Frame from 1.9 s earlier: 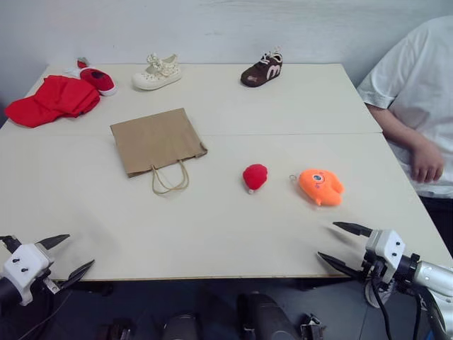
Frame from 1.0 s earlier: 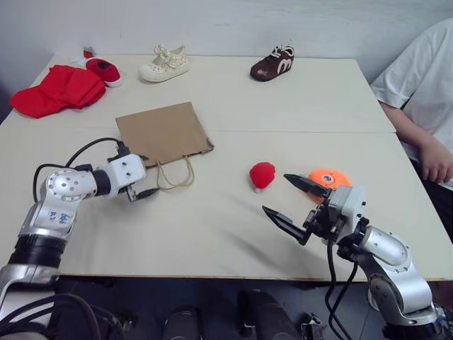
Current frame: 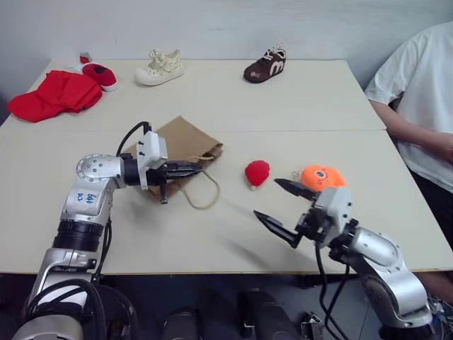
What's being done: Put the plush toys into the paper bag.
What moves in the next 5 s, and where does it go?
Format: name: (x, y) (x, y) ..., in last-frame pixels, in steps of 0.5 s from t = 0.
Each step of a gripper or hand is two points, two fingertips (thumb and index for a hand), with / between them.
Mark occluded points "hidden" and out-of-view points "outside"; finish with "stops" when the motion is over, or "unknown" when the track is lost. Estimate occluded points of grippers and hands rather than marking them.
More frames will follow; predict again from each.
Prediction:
brown paper bag: (173, 158) (177, 174) (177, 179) (173, 171) (168, 178) (164, 181) (165, 181) (168, 183) (168, 184) (170, 188) (170, 190)
orange plush toy: (323, 183) (322, 182) (318, 181) (317, 181) (317, 181) (319, 182) (318, 182) (318, 183) (285, 185) (200, 194) (174, 199)
left gripper: (202, 166)/(202, 169) (201, 171)/(201, 173) (196, 160)/(197, 162) (164, 115)/(165, 117) (175, 132)/(176, 134) (183, 144)/(183, 146) (183, 145)/(184, 148) (186, 147)/(187, 150) (184, 148)/(184, 151) (186, 151)/(187, 154) (191, 155)/(192, 158)
right gripper: (274, 180)/(253, 210) (210, 185)/(205, 193) (183, 188)/(182, 191) (182, 189)/(181, 192) (187, 191)/(185, 193) (219, 175)/(209, 191) (312, 184)/(288, 203) (336, 170)/(312, 187) (291, 178)/(282, 188) (205, 185)/(201, 197) (179, 187)/(175, 198)
human hand: (452, 147)/(452, 163) (452, 147)/(452, 166) (448, 150)/(451, 168) (448, 152)/(451, 170) (449, 153)/(451, 170) (450, 152)/(451, 170) (450, 152)/(451, 170) (452, 155)/(452, 172) (452, 156)/(452, 174) stops

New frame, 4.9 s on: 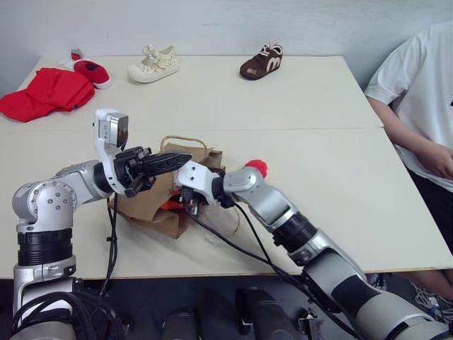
brown paper bag: (170, 190) (171, 192) (171, 195) (174, 195) (175, 194) (171, 192) (168, 191) (175, 189) (178, 188) (176, 189) (186, 183)
orange plush toy: (172, 199) (181, 201) (181, 203) (183, 204) (188, 202) (183, 201) (175, 200) (181, 199) (184, 198) (182, 199) (192, 193)
red plush toy: (255, 173) (256, 173) (256, 174) (257, 174) (240, 180) (209, 186) (197, 187) (211, 188) (213, 188) (212, 189) (216, 175)
left gripper: (191, 154)/(192, 157) (190, 159)/(191, 162) (187, 157)/(188, 160) (190, 155)/(190, 158) (194, 154)/(195, 157) (197, 155)/(198, 158) (198, 159)/(199, 162) (196, 162)/(196, 165) (195, 162)/(196, 165) (195, 161)/(196, 163) (192, 151)/(193, 154)
right gripper: (172, 191)/(169, 198) (208, 171)/(201, 197) (276, 173)/(261, 199) (279, 164)/(265, 183) (236, 164)/(229, 174) (201, 173)/(199, 178) (199, 173)/(195, 182) (242, 188)/(235, 201) (247, 217)/(243, 224) (228, 219)/(228, 221) (235, 192)/(235, 194)

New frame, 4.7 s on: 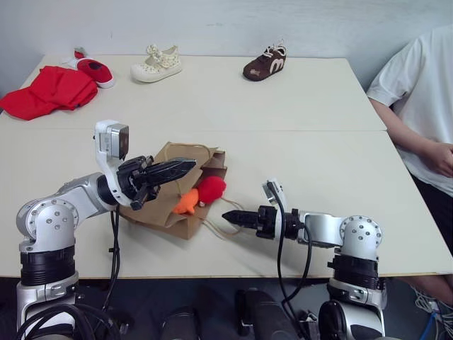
brown paper bag: (175, 190) (194, 179) (213, 168) (252, 175) (249, 171) (248, 169) (249, 169) (250, 169) (241, 167) (233, 165) (229, 164)
orange plush toy: (181, 200) (199, 188) (217, 177) (260, 188) (256, 180) (255, 176) (256, 176) (257, 176) (246, 175) (236, 174) (228, 173)
red plush toy: (211, 190) (219, 165) (228, 140) (267, 153) (252, 145) (250, 142) (251, 142) (252, 142) (246, 143) stops
left gripper: (195, 160)/(196, 163) (190, 146)/(191, 148) (185, 131)/(186, 134) (188, 130)/(190, 141) (188, 137)/(192, 153) (192, 153)/(199, 173) (199, 169)/(209, 195) (205, 186)/(219, 217) (217, 186)/(236, 217) (219, 174)/(243, 202) (207, 174)/(221, 186)
right gripper: (222, 215)/(222, 217) (244, 176)/(243, 179) (265, 138)/(265, 141) (289, 135)/(289, 141) (263, 112)/(263, 115) (256, 137)/(255, 139) (267, 161)/(266, 164) (277, 184)/(277, 188) (256, 203)/(256, 205) (236, 207)/(236, 209) (248, 212)/(248, 214)

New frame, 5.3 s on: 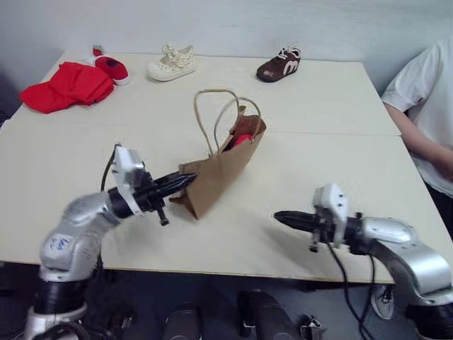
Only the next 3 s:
brown paper bag: (219, 164) (246, 187) (239, 182) (245, 195) (240, 198) (233, 194) (233, 195)
orange plush toy: (217, 171) (241, 194) (235, 188) (240, 201) (234, 206) (226, 203) (226, 203)
red plush toy: (243, 145) (273, 186) (267, 176) (273, 194) (269, 195) (265, 189) (266, 193)
left gripper: (194, 173)/(197, 176) (210, 196)/(212, 200) (199, 188)/(201, 191) (199, 200)/(200, 204) (195, 199)/(196, 202) (185, 188)/(186, 200) (176, 181)/(174, 210)
right gripper: (275, 214)/(274, 216) (340, 217)/(340, 220) (339, 221)/(339, 223) (339, 220)/(338, 222) (333, 220)/(332, 222) (324, 218)/(324, 221) (318, 211)/(317, 214)

